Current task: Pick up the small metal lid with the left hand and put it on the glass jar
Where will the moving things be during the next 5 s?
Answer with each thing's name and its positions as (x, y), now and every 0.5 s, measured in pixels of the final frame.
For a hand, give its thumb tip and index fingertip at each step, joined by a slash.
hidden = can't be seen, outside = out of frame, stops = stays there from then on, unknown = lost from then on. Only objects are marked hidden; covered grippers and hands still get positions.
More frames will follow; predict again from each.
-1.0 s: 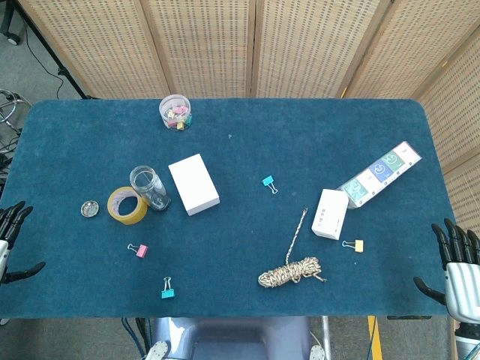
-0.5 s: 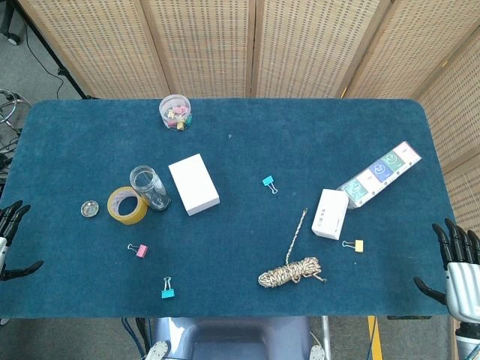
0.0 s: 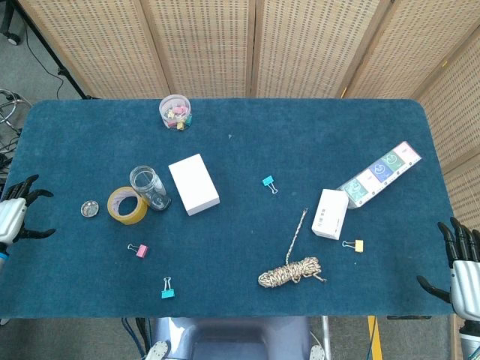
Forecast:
small round metal lid: (90, 209) (90, 209) (90, 209) (90, 209) (90, 208) (89, 207) (89, 204) (92, 191) (113, 170) (135, 171) (139, 174)
left robot hand: (55, 230)/(53, 195) (72, 218)/(71, 197) (81, 213)/(82, 200) (83, 211)/(83, 202) (85, 210)/(85, 203) (85, 208)/(85, 203) (85, 206)/(84, 201) (87, 193)/(87, 188) (107, 171)/(107, 166) (129, 172)/(130, 167) (134, 174)/(134, 169)
right robot hand: (418, 277)/(439, 223) (418, 277)/(440, 223) (420, 276)/(442, 223) (420, 276)/(442, 223) (421, 276)/(443, 223) (421, 276)/(444, 223) (421, 276)/(445, 223) (422, 276)/(445, 223) (422, 276)/(446, 222) (425, 275)/(450, 222) (426, 275)/(451, 222)

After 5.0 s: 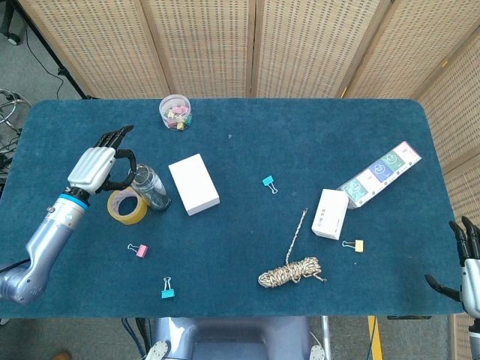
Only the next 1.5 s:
left robot hand: (134, 174)/(134, 169) (136, 175)/(136, 172) (134, 175)/(140, 157) (111, 185)/(111, 144)

